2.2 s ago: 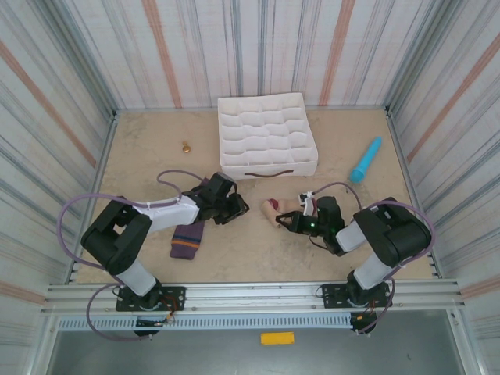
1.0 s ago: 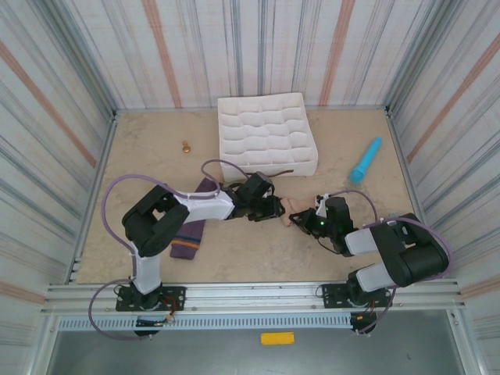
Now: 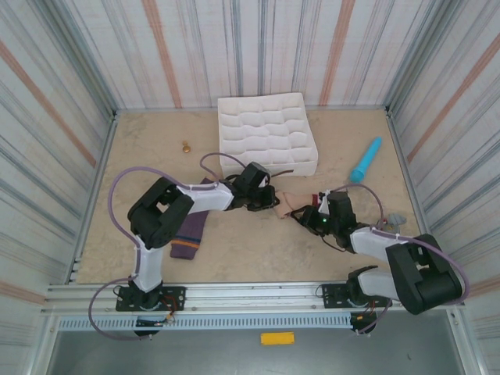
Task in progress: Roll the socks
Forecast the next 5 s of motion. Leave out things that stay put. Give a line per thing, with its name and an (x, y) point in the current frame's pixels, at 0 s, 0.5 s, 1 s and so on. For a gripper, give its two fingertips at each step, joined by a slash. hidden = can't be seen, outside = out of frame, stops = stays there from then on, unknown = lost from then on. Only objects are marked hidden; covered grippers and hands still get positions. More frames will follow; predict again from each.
beige sock with red patches: (296, 204) (283, 202) (271, 201) (266, 200) (267, 203) stops
robot's left gripper: (276, 203)/(278, 203) (259, 204)/(261, 203) (251, 206)/(252, 206) (246, 209)/(247, 208) (246, 210)/(248, 209) (248, 211)/(249, 210) (246, 210)/(247, 209) (245, 208)/(247, 208) (248, 209)/(250, 208) stops
robot's right gripper: (292, 213)/(299, 219) (287, 202)/(296, 207) (276, 190)/(284, 195) (269, 192)/(279, 194) (257, 222)/(270, 213) (249, 227)/(260, 216) (249, 218)/(256, 211) (251, 214)/(252, 213) (250, 222)/(262, 211) (254, 217)/(261, 210) (256, 213)/(257, 212)

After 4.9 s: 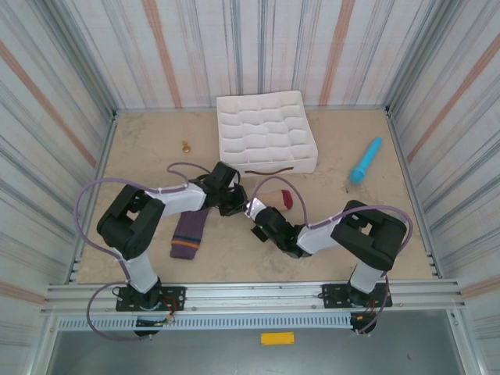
beige sock with red patches: (270, 203) (266, 205) (262, 208) (259, 209) (257, 211) (255, 212) (255, 212) (255, 213) (255, 209) (252, 202) (255, 202)
robot's left gripper: (248, 208)/(250, 207) (239, 209)/(250, 203) (246, 191)/(258, 190) (253, 201)/(264, 203) (262, 201)/(271, 204) (246, 200)/(259, 202) (260, 206)/(270, 208) (264, 206)/(265, 206) (252, 202)/(253, 202) (247, 198)/(248, 198) (234, 197)/(245, 196)
robot's right gripper: (256, 214)/(258, 213) (257, 210)/(259, 209) (259, 217)/(261, 217) (260, 219)/(261, 219) (257, 222)/(258, 222) (254, 223)/(256, 223) (254, 224)/(256, 223) (256, 224)/(257, 223) (258, 225)/(259, 224) (258, 216)/(259, 216) (260, 215)/(261, 215)

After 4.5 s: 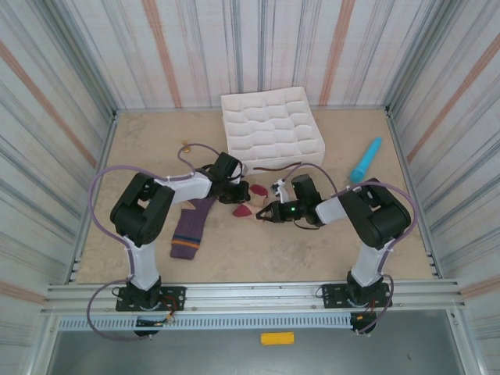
beige sock with red patches: (252, 202) (255, 202) (257, 201) (260, 201) (262, 200) (264, 200) (263, 202) (262, 203) (262, 204) (262, 198) (264, 194)
robot's left gripper: (247, 198)/(248, 198) (235, 197)/(245, 196) (234, 206)/(249, 203) (241, 216)/(253, 209) (251, 208)/(255, 206) (254, 207)/(256, 206) (251, 206)/(252, 206) (250, 209)/(253, 208) (250, 209)/(252, 208) (242, 208)/(254, 204) (243, 203)/(255, 198)
robot's right gripper: (258, 216)/(259, 216) (260, 215)/(261, 215) (261, 214)/(262, 215) (261, 214)/(262, 215) (262, 212)/(263, 213) (268, 210)/(272, 214) (264, 222)/(278, 218) (254, 222)/(269, 209) (255, 219)/(262, 212) (257, 210)/(260, 208) (262, 206)/(264, 205)

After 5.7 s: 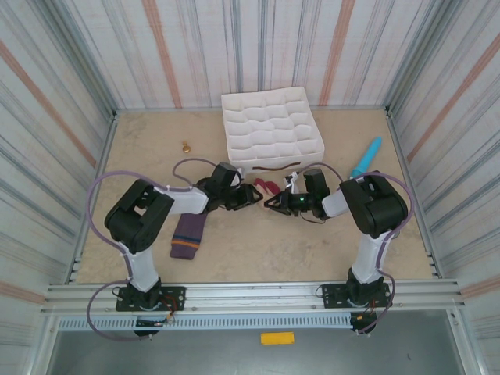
beige sock with red patches: (266, 193) (264, 194) (262, 196) (262, 201) (261, 203) (261, 203) (263, 199) (265, 197) (269, 196) stops
robot's left gripper: (252, 201)/(262, 197) (260, 196)/(262, 195) (253, 198)/(255, 197) (253, 206)/(256, 205) (253, 207)/(256, 206) (251, 208)/(256, 207) (241, 213)/(253, 210) (246, 206)/(257, 203) (262, 198)/(270, 196) (265, 196)/(276, 193) (271, 191)/(279, 188)
robot's right gripper: (265, 205)/(267, 206) (268, 206)/(270, 207) (268, 216)/(283, 215) (257, 217)/(272, 207) (250, 219)/(262, 210) (256, 215)/(260, 212) (261, 208)/(264, 206) (266, 203)/(268, 203) (275, 201)/(276, 203) stops

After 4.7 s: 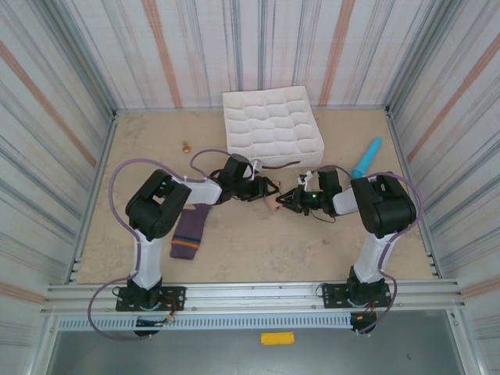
beige sock with red patches: (272, 196) (269, 197) (263, 198) (250, 177) (244, 152) (245, 153) (247, 160) (248, 166) (250, 171) (253, 175) (251, 171)
white divided organizer box: (272, 129) (274, 127) (274, 127) (274, 127) (275, 128) (275, 136) (276, 146) stops
robot's left gripper: (267, 194)/(278, 191) (273, 190)/(276, 189) (264, 195)/(268, 195) (250, 168)/(254, 169) (243, 147)/(246, 149) (243, 137)/(246, 139) (250, 151)/(252, 152) (251, 158)/(253, 160) (249, 162)/(252, 164) (256, 171)/(259, 175) (246, 163)/(259, 175)
robot's right gripper: (277, 201)/(278, 203) (277, 201)/(278, 203) (283, 198)/(291, 204) (317, 148)/(332, 156) (320, 150)/(327, 153) (326, 162)/(326, 162) (328, 168)/(328, 168) stops

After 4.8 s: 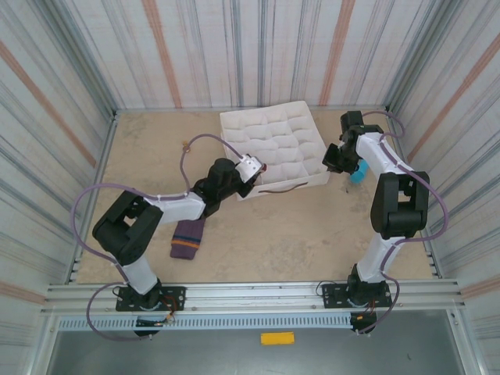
beige sock with red patches: (254, 174) (247, 167) (246, 157) (246, 147) (245, 141) stops
purple sock with striped cuff: (195, 216) (195, 216) (199, 213) (203, 210) (214, 210) (234, 212) (247, 213) (247, 213) (247, 213) (253, 211) (260, 209)
white divided organizer box: (274, 150) (277, 142) (277, 135) (278, 128) stops
robot's left gripper: (253, 167)/(260, 174) (236, 160)/(253, 174) (213, 165)/(233, 170) (214, 189)/(232, 189) (242, 195)/(258, 197) (276, 195)/(291, 197) (256, 196)/(275, 196) (205, 220)/(219, 212) (207, 242)/(216, 233) (215, 237)/(218, 234) (230, 235)/(230, 234)
robot's right gripper: (328, 169)/(329, 170) (327, 166)/(327, 167) (319, 146)/(325, 150) (303, 148)/(324, 160) (288, 189)/(313, 195) (296, 190)/(321, 196) (289, 208)/(315, 209) (269, 223)/(294, 214) (254, 238)/(276, 219) (248, 239)/(264, 222) (245, 247)/(255, 231)

